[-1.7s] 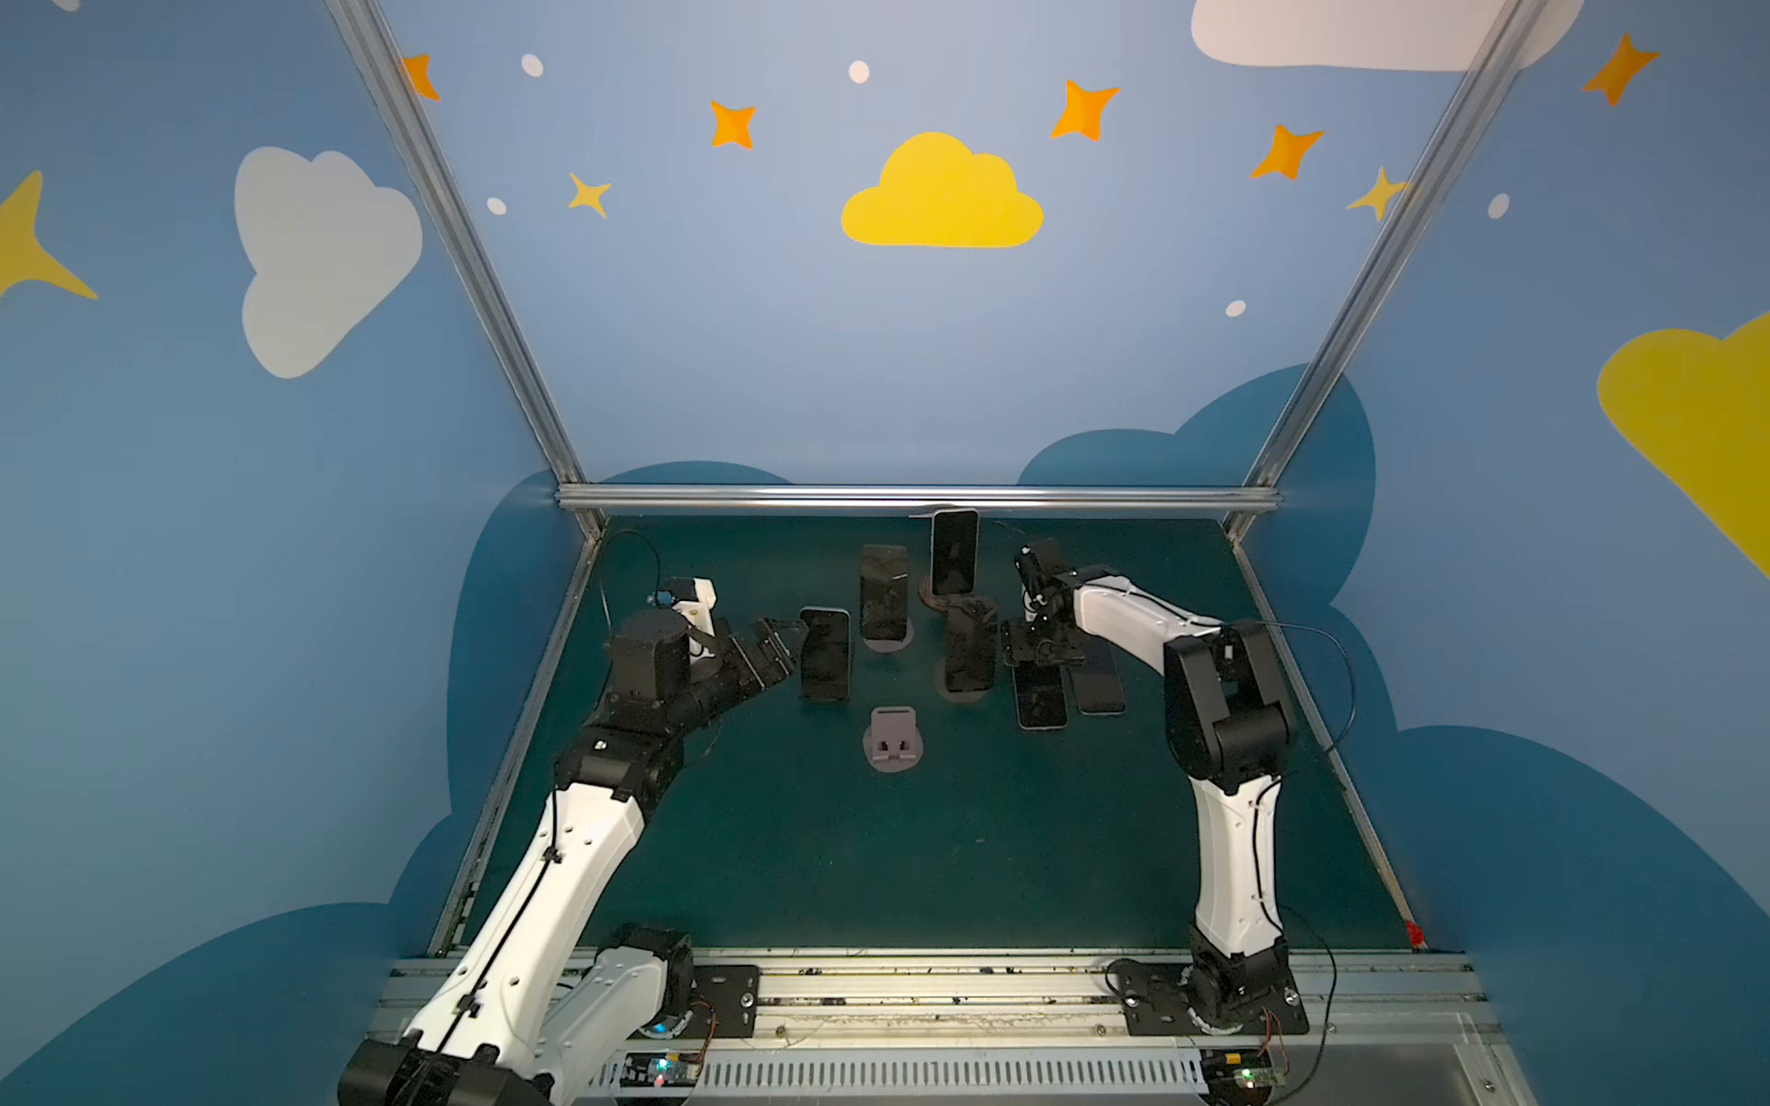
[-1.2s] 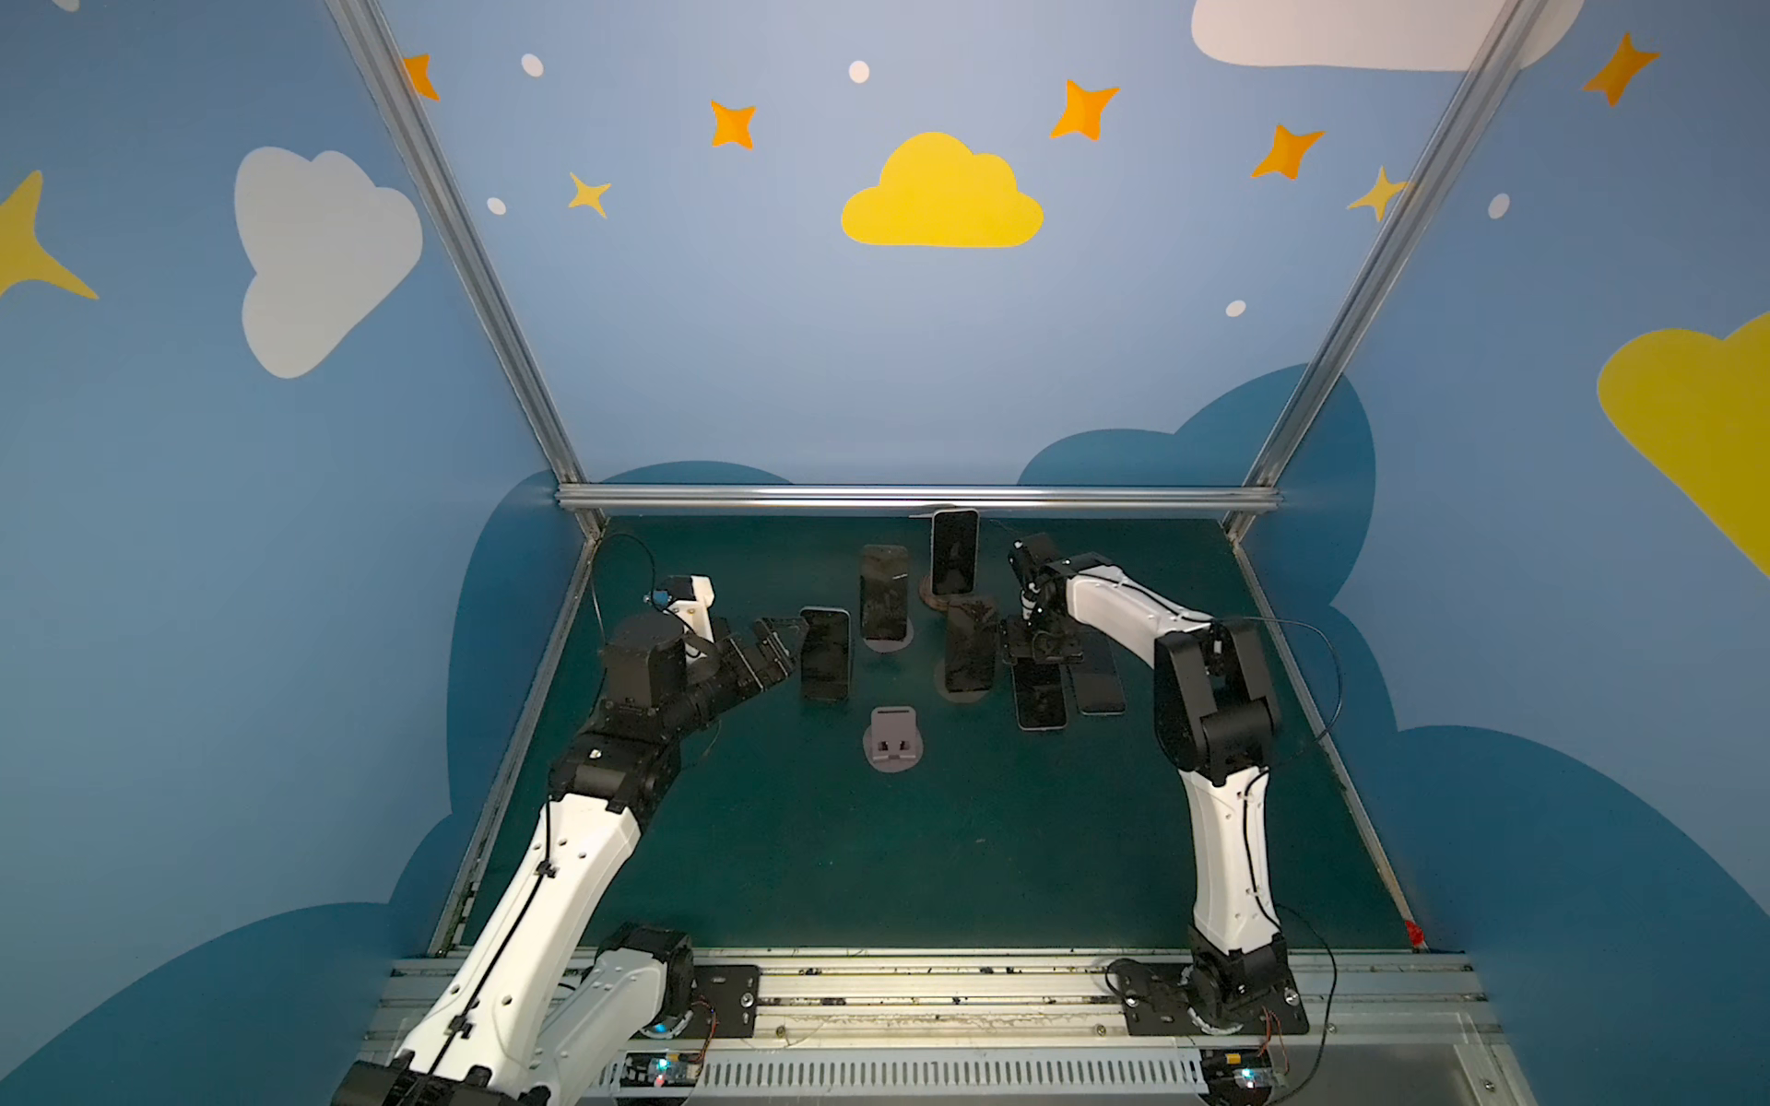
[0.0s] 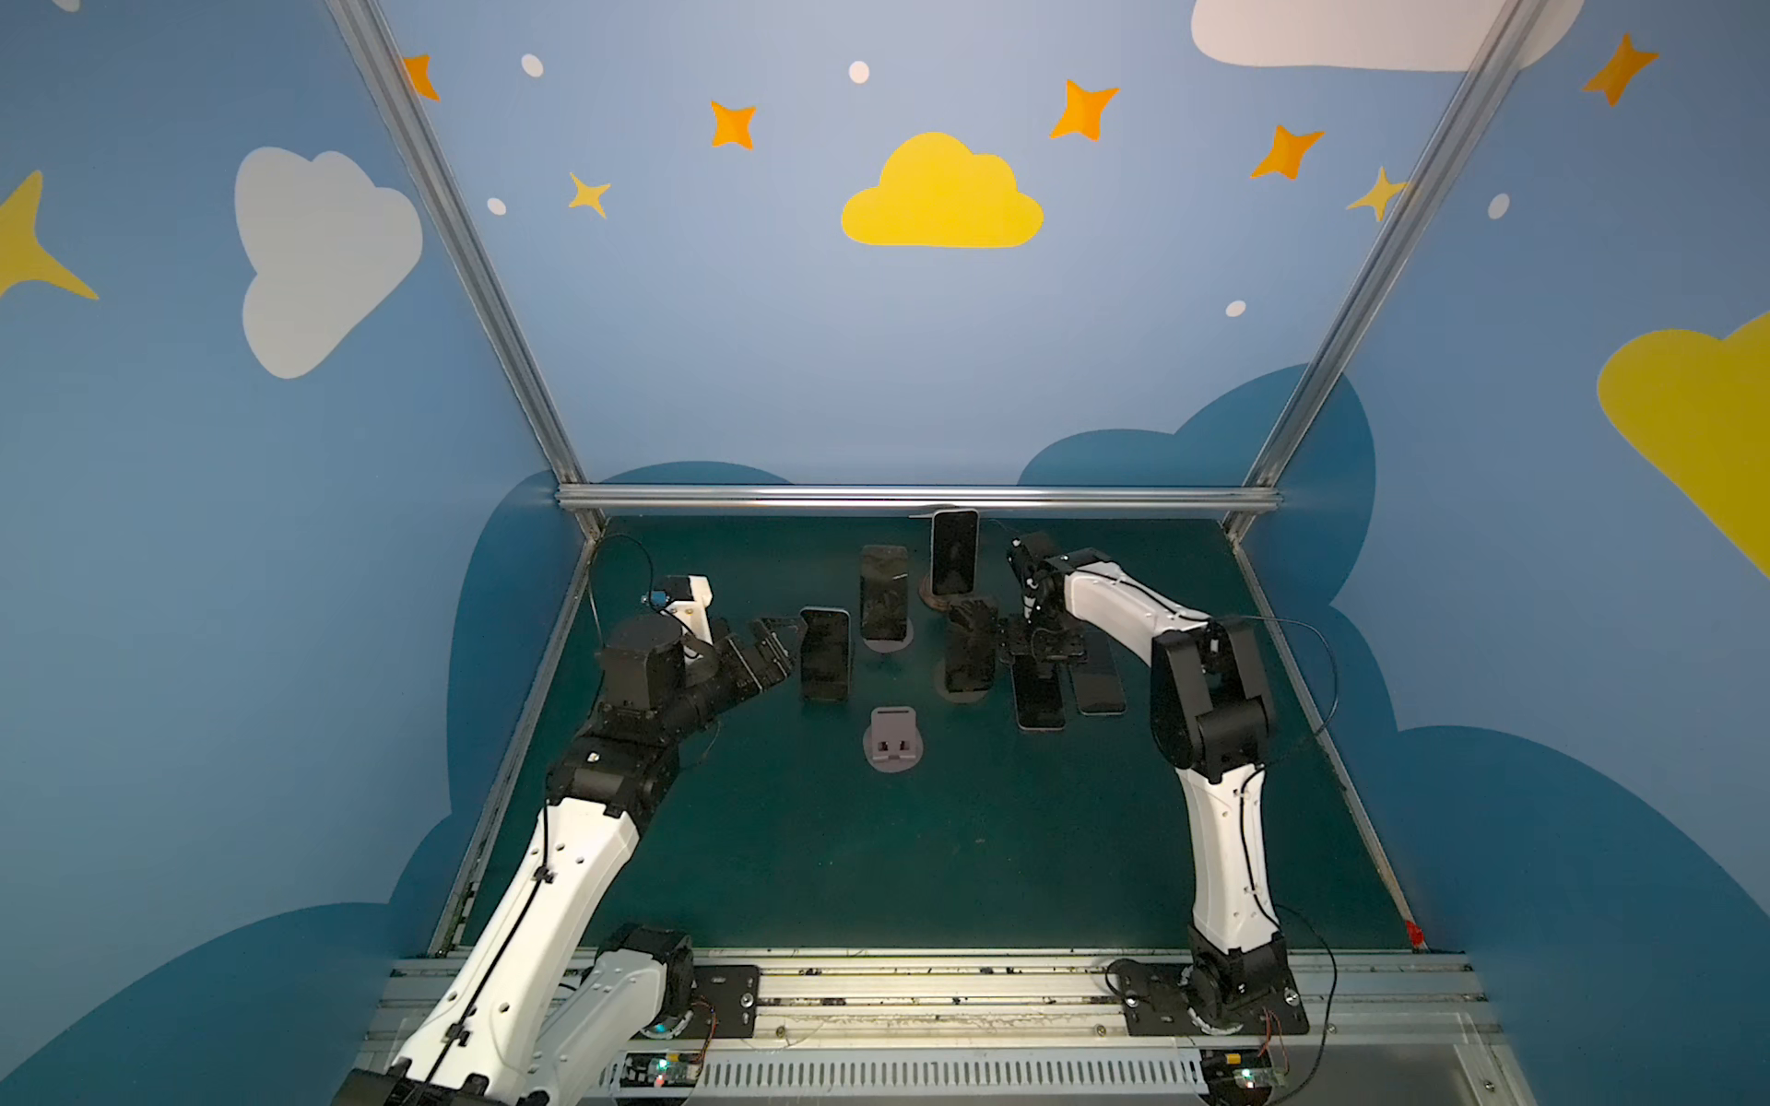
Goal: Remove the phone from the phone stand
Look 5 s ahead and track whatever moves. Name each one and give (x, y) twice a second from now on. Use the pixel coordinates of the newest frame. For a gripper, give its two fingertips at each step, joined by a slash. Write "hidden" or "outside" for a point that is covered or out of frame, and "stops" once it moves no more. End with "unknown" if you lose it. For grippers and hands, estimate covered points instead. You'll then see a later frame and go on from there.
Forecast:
left gripper: (769, 619)/(791, 658) (774, 622)/(796, 661) (802, 640)/(819, 680) (860, 675)/(867, 718) (915, 712)/(916, 760) (925, 715)/(928, 764) (921, 713)/(928, 759) (914, 717)/(929, 753) (914, 727)/(923, 749) (912, 716)/(920, 738) (824, 631)/(836, 649)
right gripper: (1004, 661)/(1079, 661) (1015, 647)/(1087, 650) (1036, 642)/(1087, 662) (1047, 639)/(1053, 686) stops

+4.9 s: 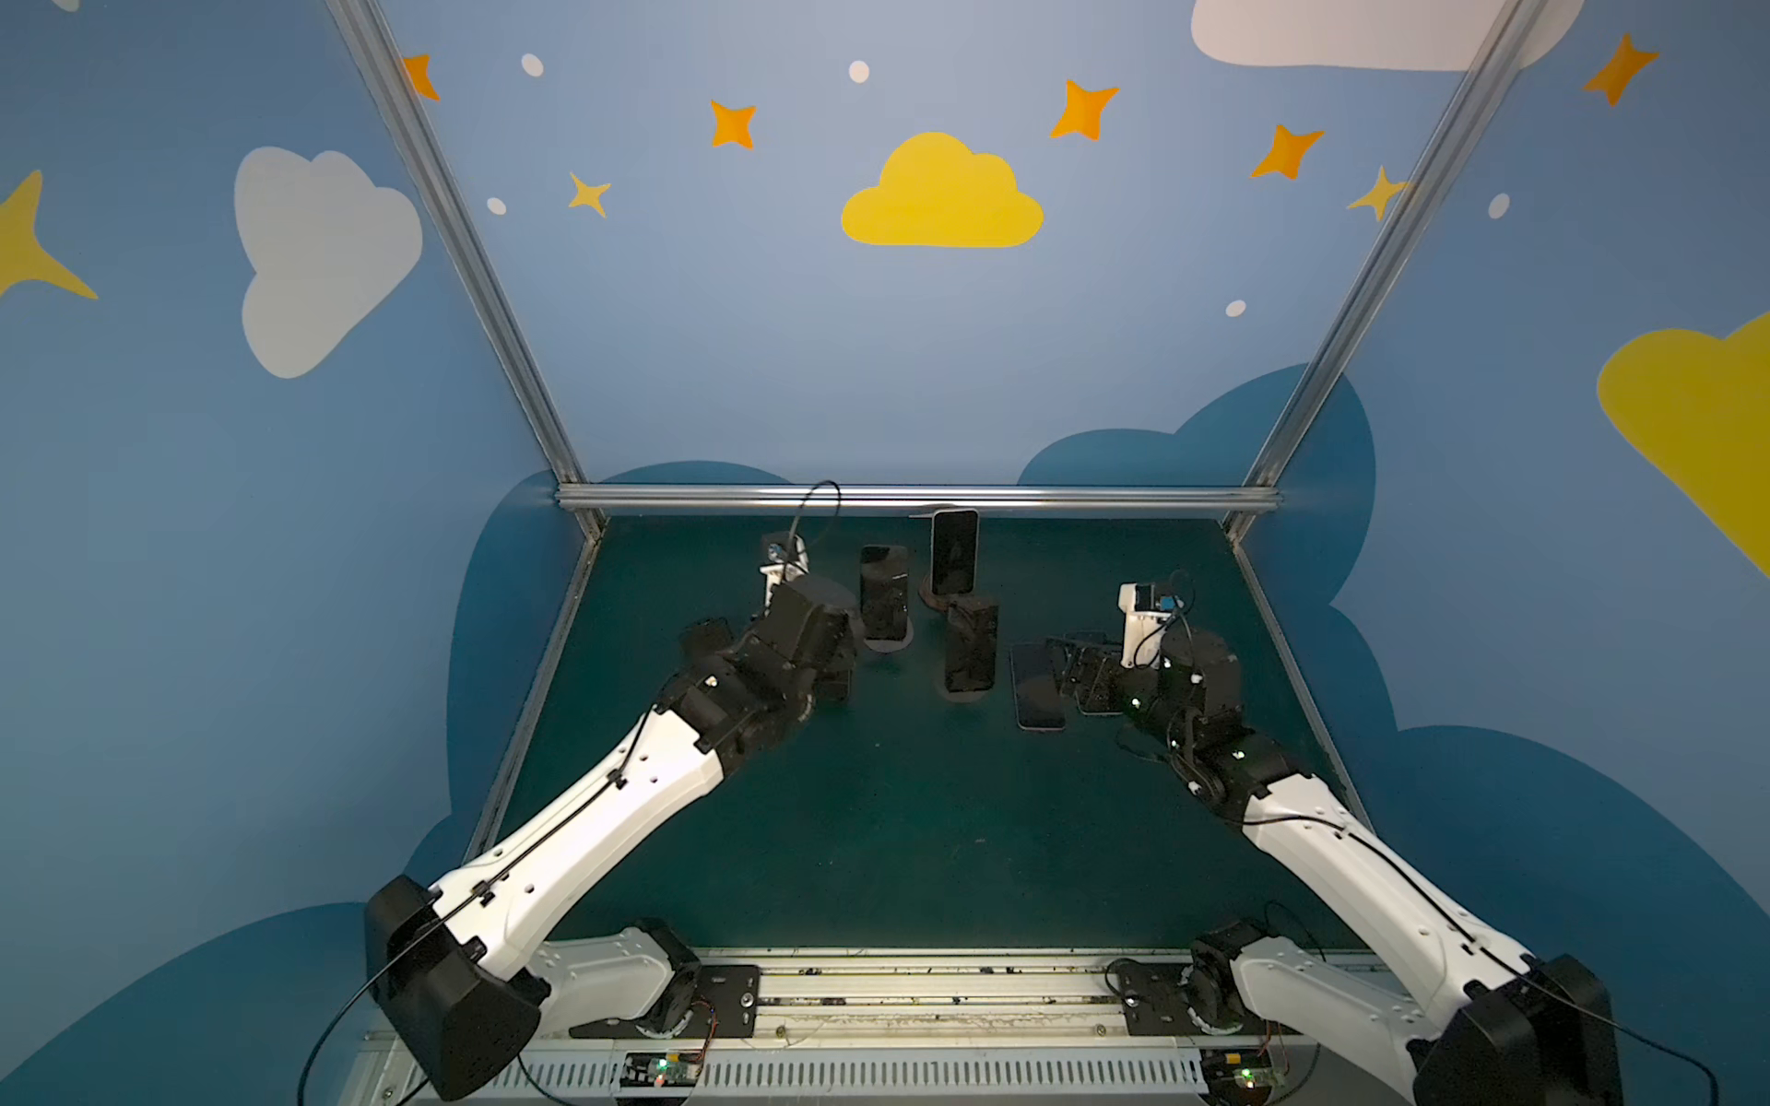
purple phone stand: hidden (774, 542) (782, 561) (776, 590) (766, 600) (766, 600) (766, 600) (766, 600) (766, 600) hidden hidden
left gripper: (832, 647)/(844, 666) (772, 525)/(788, 536) (779, 545)/(796, 553) (773, 570)/(791, 575) (758, 576)/(792, 579) (761, 545)/(799, 556) (766, 518)/(790, 564) (766, 557)/(791, 598) (779, 562)/(804, 603) (788, 563)/(813, 605) (795, 564)/(820, 606)
right gripper: (1051, 641)/(1057, 688) (1054, 641)/(1059, 688) (1051, 644)/(1057, 691) (1045, 647)/(1051, 694) (1043, 650)/(1049, 697) (1049, 647)/(1054, 694) (1053, 640)/(1050, 687) (1013, 630)/(1009, 682) (951, 620)/(959, 675) (949, 626)/(982, 660) (945, 630)/(991, 654)

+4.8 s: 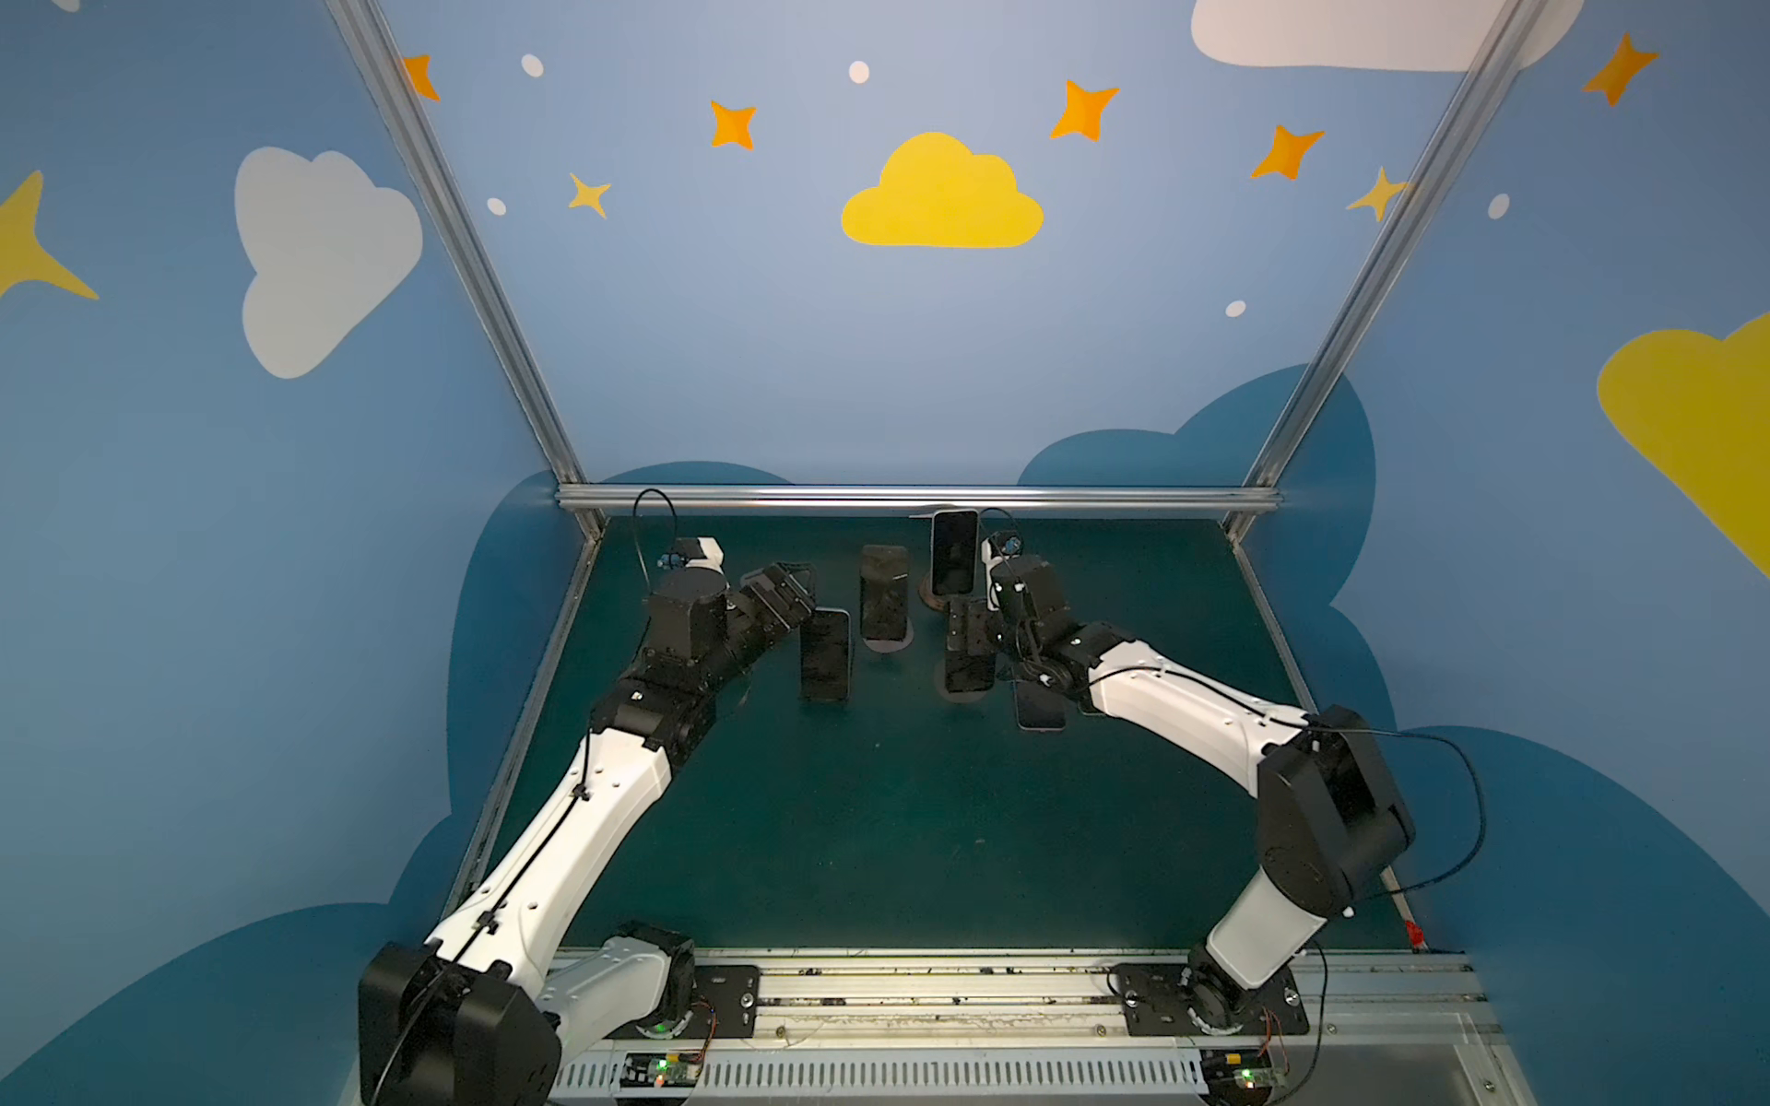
black phone: (971, 644) (971, 644) (971, 644) (970, 644) (968, 644) (968, 644) (973, 640) (983, 636) (1004, 626) (1081, 637) (1111, 630)
left gripper: (794, 564)/(819, 606) (796, 564)/(821, 606) (804, 565)/(827, 607) (811, 567)/(833, 608) (813, 567)/(835, 608) (813, 567)/(835, 608) (813, 567)/(835, 608) (820, 574)/(842, 613) (836, 582)/(856, 623) (845, 586)/(865, 627) (851, 588)/(871, 629)
right gripper: (946, 628)/(990, 655) (943, 633)/(993, 653) (942, 635)/(993, 650) (940, 636)/(993, 647) (940, 638)/(991, 645) (940, 639)/(990, 644) (947, 634)/(997, 640) (958, 631)/(1008, 636) (976, 621)/(1029, 626) (1056, 631)/(1106, 634) (1086, 626)/(1136, 629)

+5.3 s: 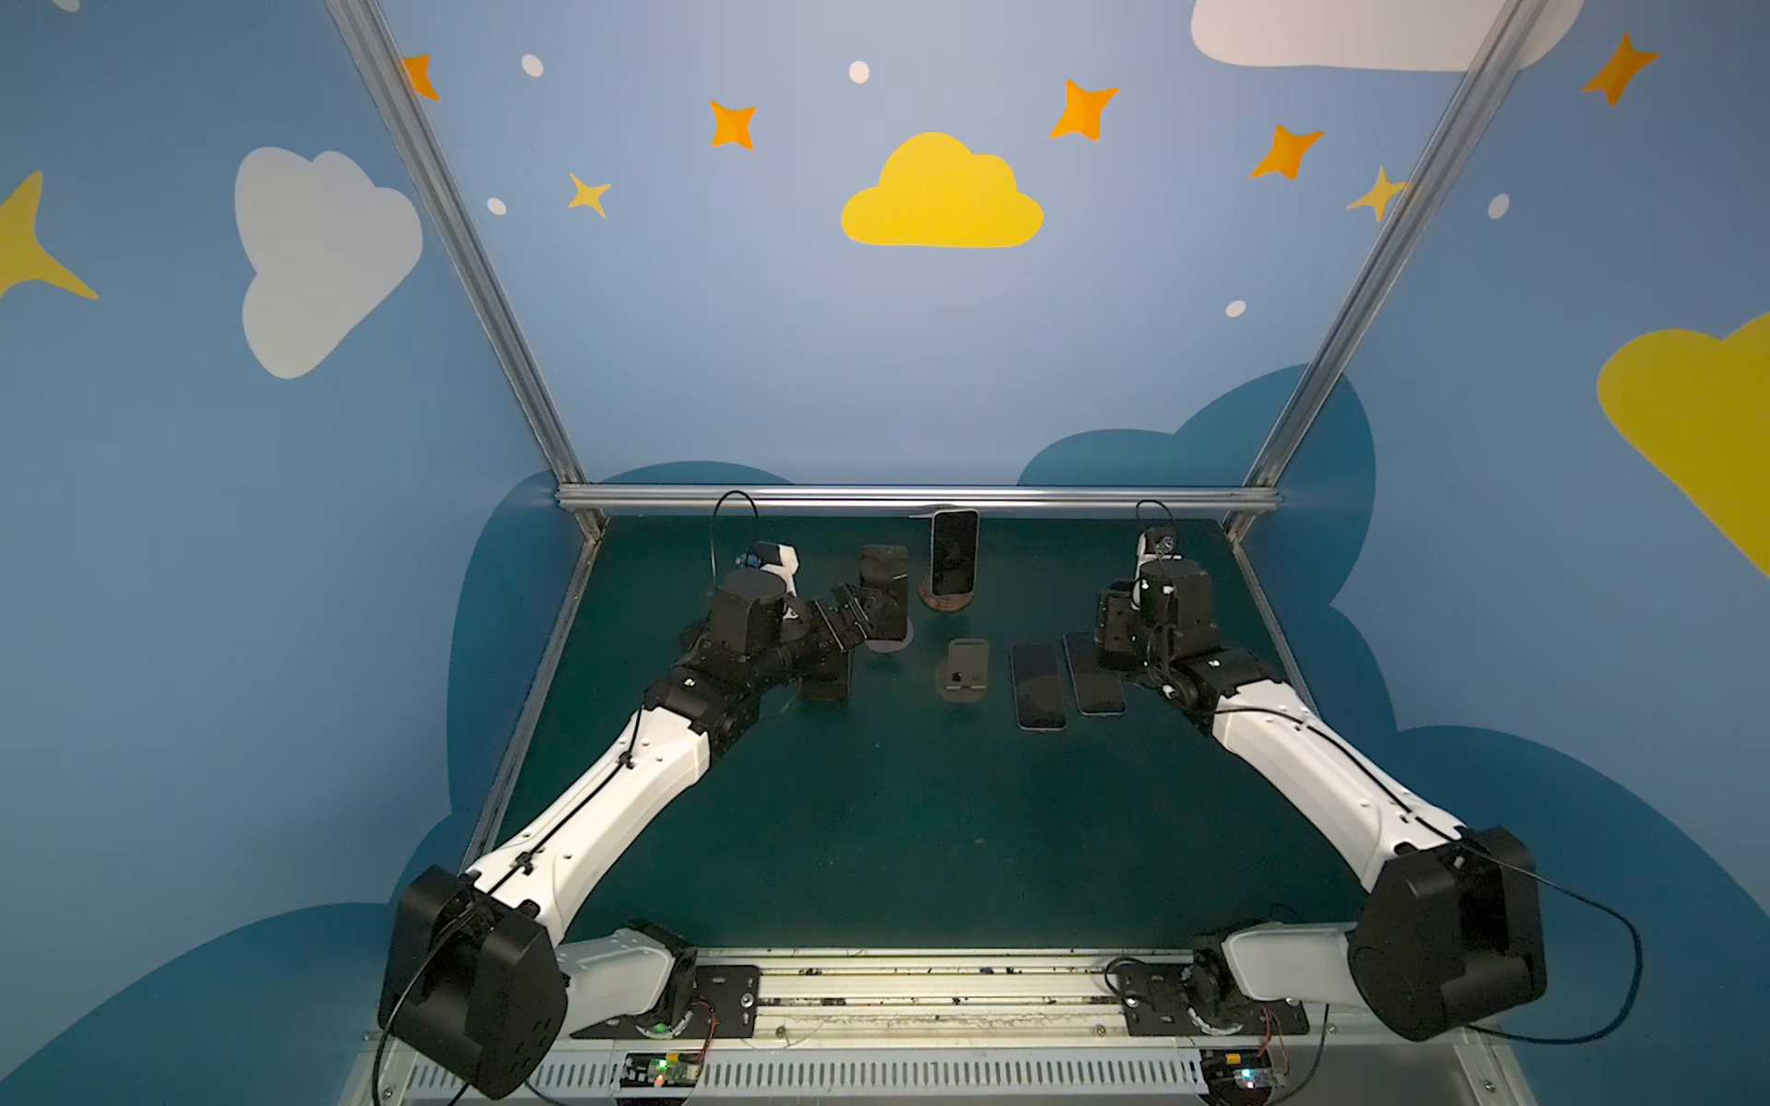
black phone: (1123, 625) (1147, 637) (1186, 644) (1173, 658) (1169, 667) (1165, 676) stops
right gripper: (1098, 622)/(1148, 625) (1122, 628)/(1172, 631) (1159, 630)/(1211, 633) (1145, 636)/(1198, 639) (1140, 642)/(1194, 644) (1135, 648)/(1190, 649) (1130, 653)/(1187, 653) (1127, 653)/(1189, 653) (1123, 653)/(1190, 653) (1118, 650)/(1183, 655) (1105, 636)/(1136, 666)

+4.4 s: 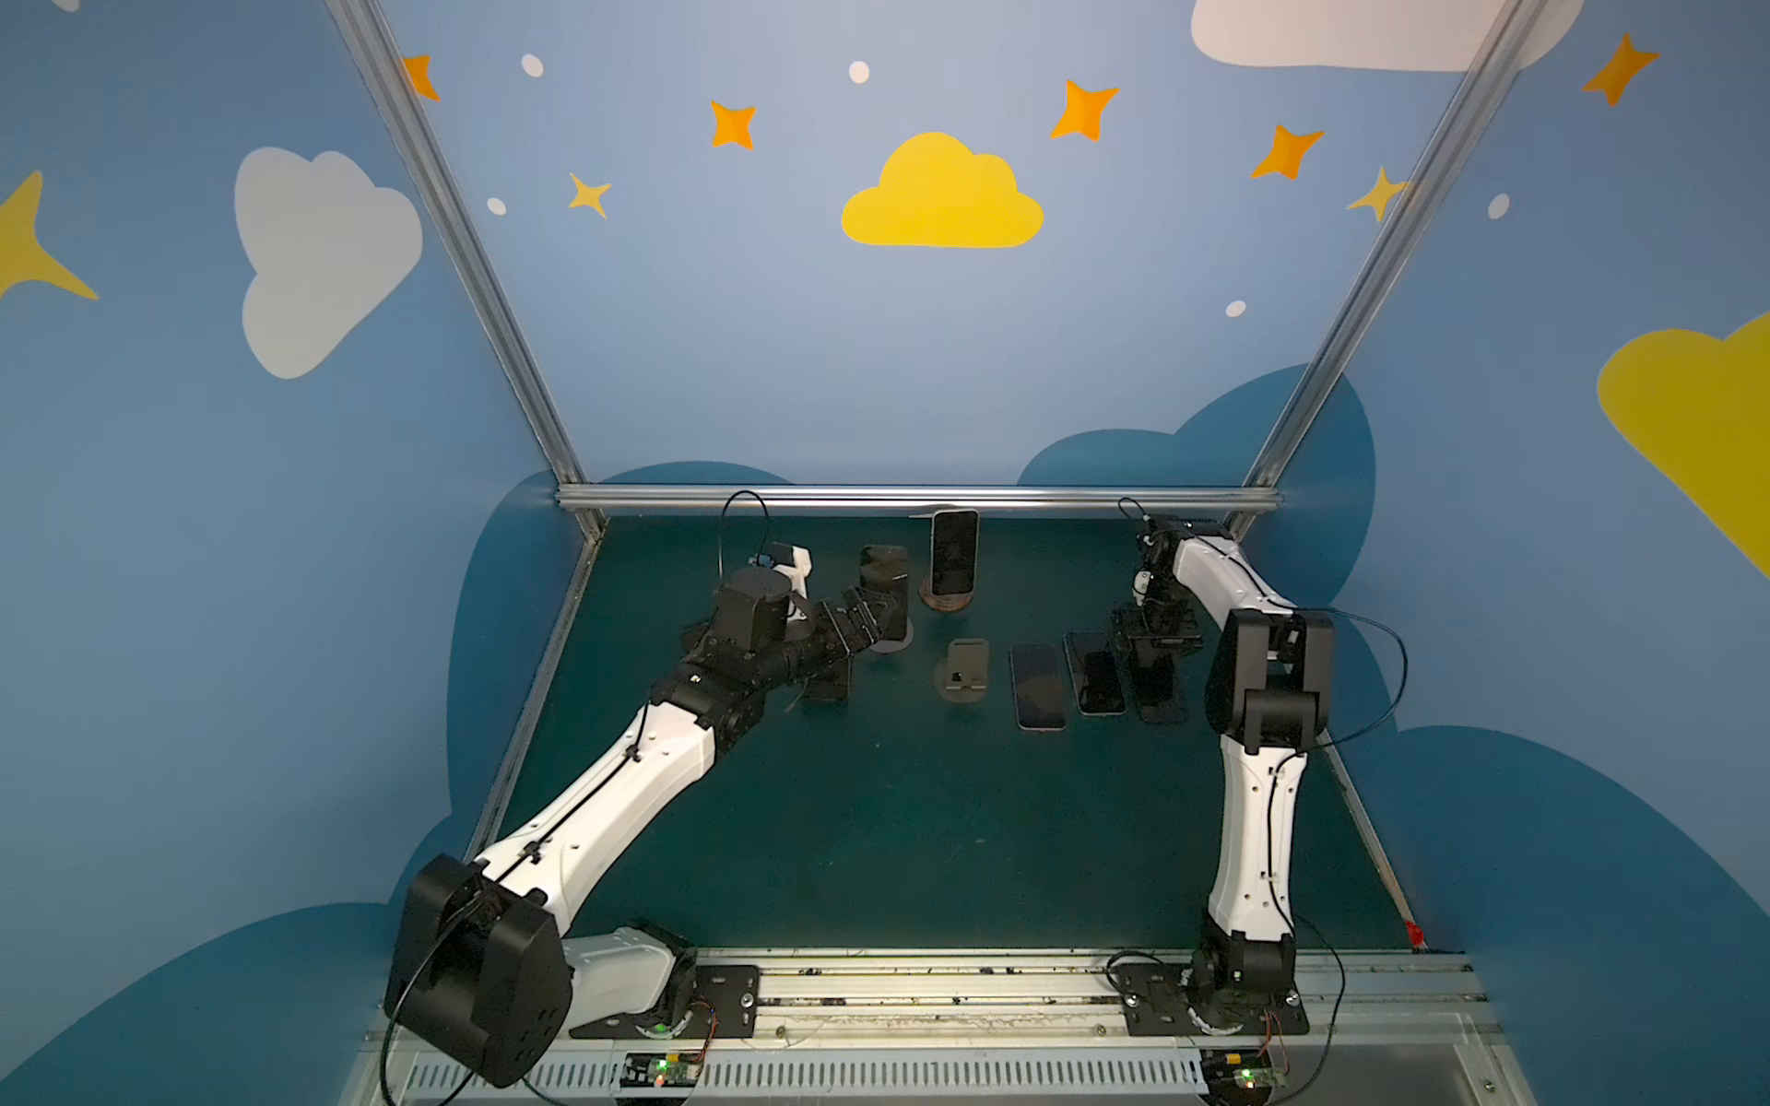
left gripper: (866, 589)/(885, 630) (880, 596)/(893, 641) (893, 603)/(902, 653) (921, 589)/(924, 639) (1004, 633)/(1004, 683) (995, 636)/(1001, 683) stops
right gripper: (1120, 653)/(1192, 653) (1108, 639)/(1145, 664) (1095, 625)/(1098, 675) (1034, 677)/(1040, 724) (1095, 666)/(1081, 708) (1093, 669)/(1079, 711) (1091, 672)/(1077, 714) (1089, 675)/(1075, 716) (1082, 675)/(1070, 718) stops

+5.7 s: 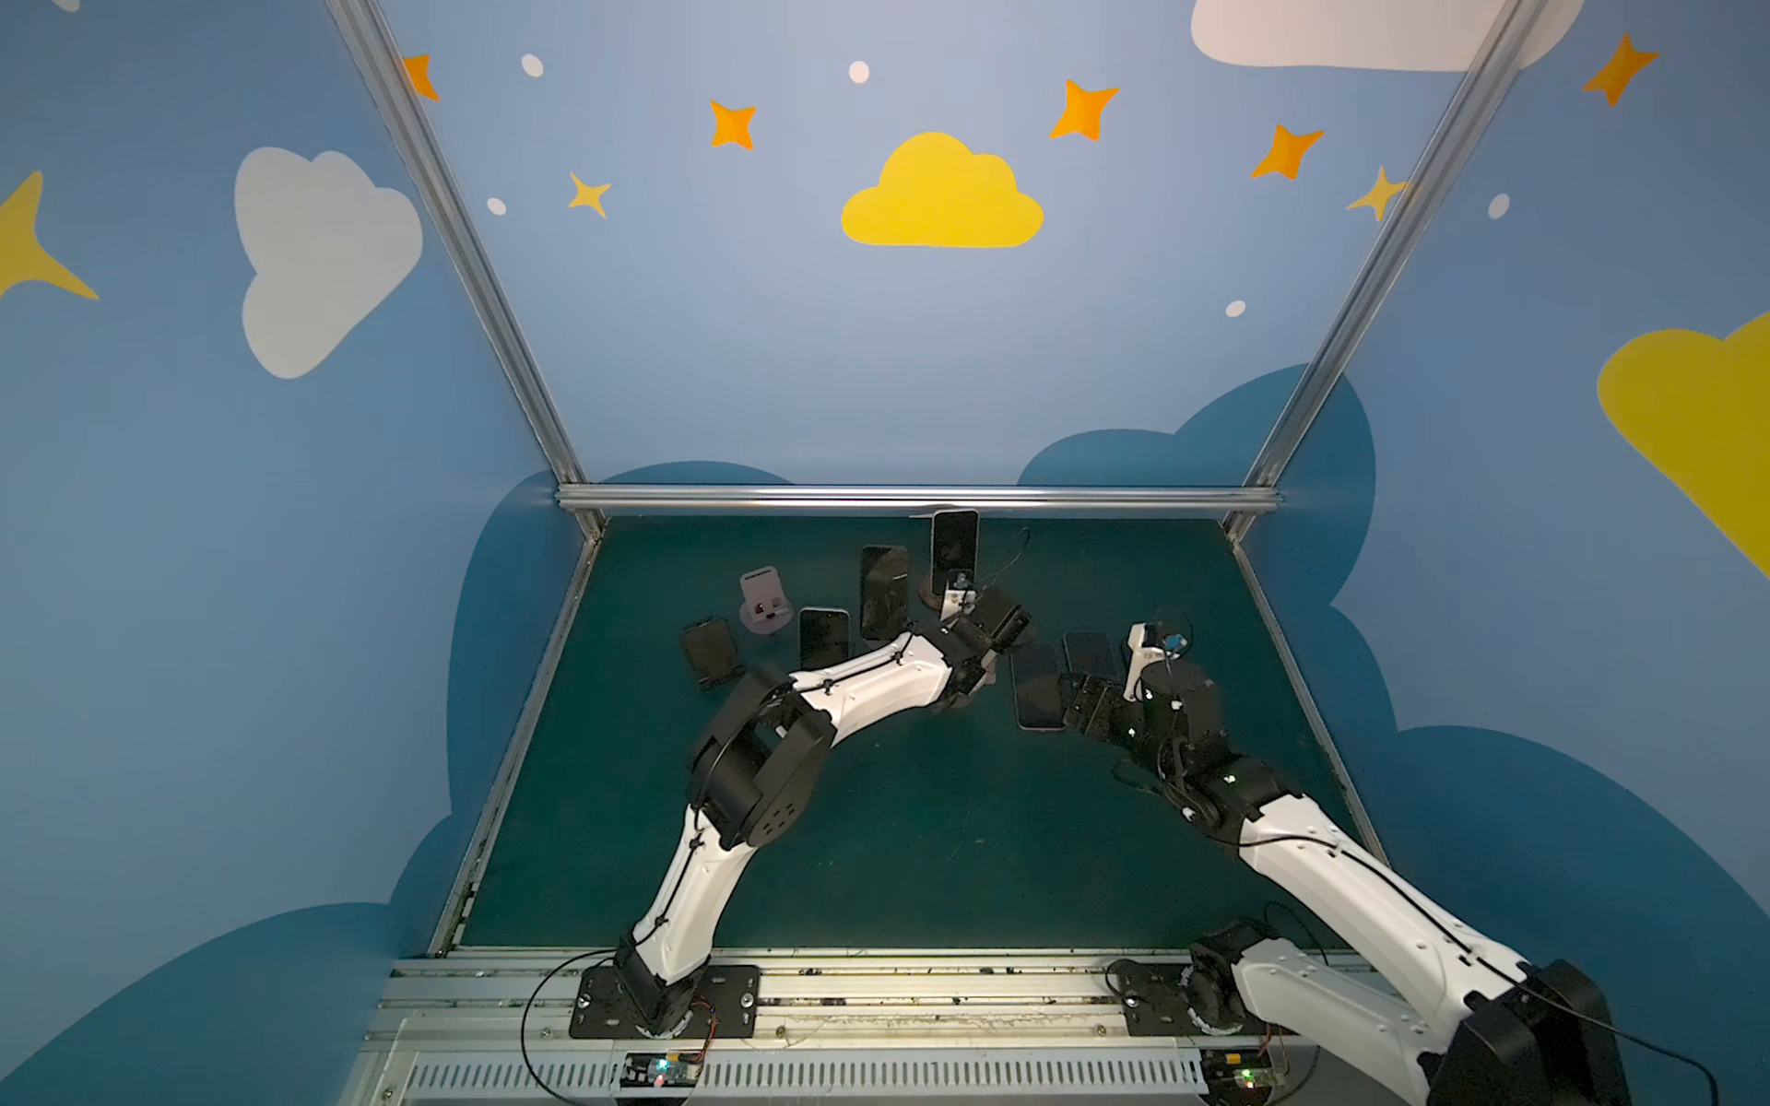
dark grey phone stand: (957, 677) (948, 688) hidden hidden hidden (755, 711) (740, 726) stops
left gripper: (973, 655)/(985, 680) (965, 669)/(975, 691) (903, 689)/(915, 710) (828, 710)/(841, 730) (768, 720)/(782, 740) (764, 687)/(780, 706) (743, 691)/(767, 708) (749, 641)/(774, 675) (801, 625)/(815, 670) (863, 622)/(863, 675) (863, 619)/(863, 669)
right gripper: (1070, 677)/(1062, 722) (1068, 677)/(1062, 722) (1067, 677)/(1061, 722) (1066, 676)/(1060, 722) (1066, 675)/(1060, 722) (1070, 677)/(1062, 722) (1070, 677)/(1062, 722) (1061, 680)/(1055, 724) (1047, 683)/(1044, 727) (1032, 686)/(1032, 730) (1026, 688)/(1026, 733)

